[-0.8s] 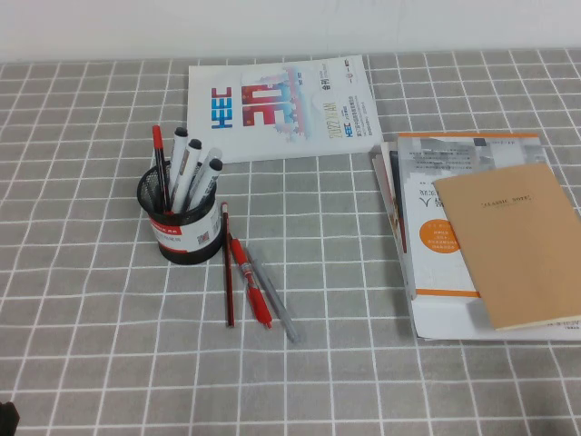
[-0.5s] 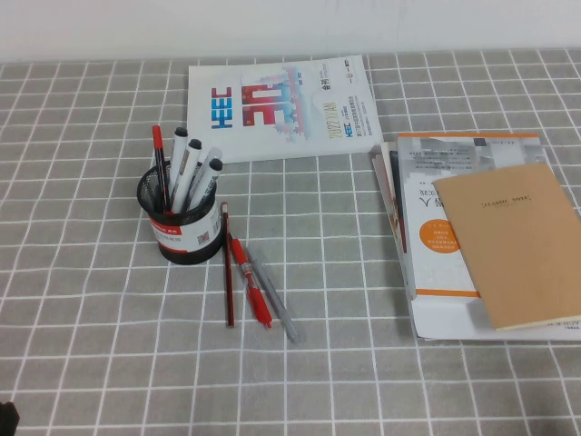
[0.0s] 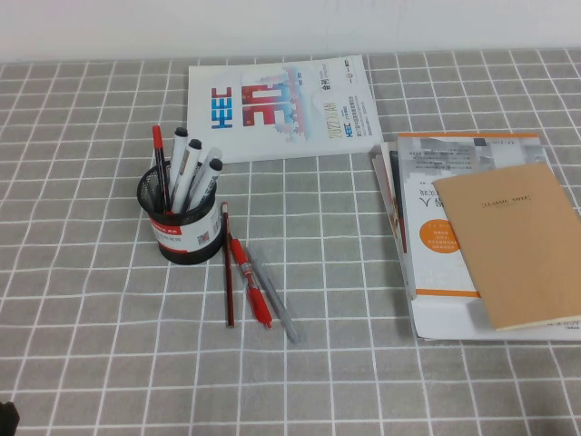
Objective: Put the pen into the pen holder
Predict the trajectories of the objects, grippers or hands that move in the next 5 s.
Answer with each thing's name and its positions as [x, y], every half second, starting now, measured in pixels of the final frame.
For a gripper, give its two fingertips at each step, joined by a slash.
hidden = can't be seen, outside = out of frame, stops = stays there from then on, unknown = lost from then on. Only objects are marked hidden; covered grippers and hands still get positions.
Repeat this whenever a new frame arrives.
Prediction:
robot's right gripper: outside outside outside outside outside [563, 377]/[563, 377] [443, 325]/[443, 325] [328, 301]/[331, 299] [271, 291]/[287, 283] [279, 309]/[295, 300] [290, 307]/[294, 304]

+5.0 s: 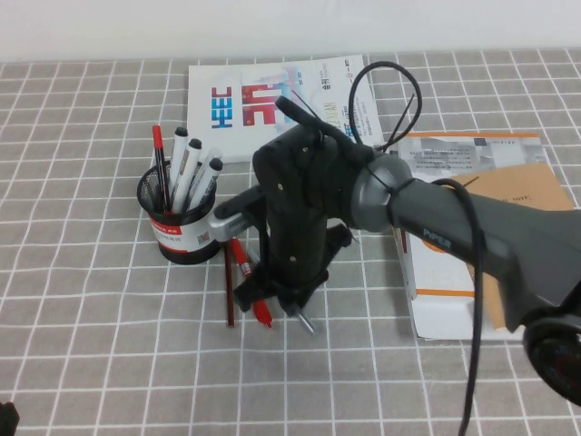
grey pen: [281, 291] [238, 212] [196, 133] [173, 122] [163, 156] [154, 190] [152, 197] stops
robot's right gripper: [290, 307]/[294, 304] [307, 275]/[311, 273] [200, 136]/[204, 133] [154, 130]/[158, 128] [153, 164]/[165, 158] [130, 131]/[135, 128] [235, 225]/[235, 225] [364, 327]/[365, 327] [473, 316]/[473, 316] outside outside

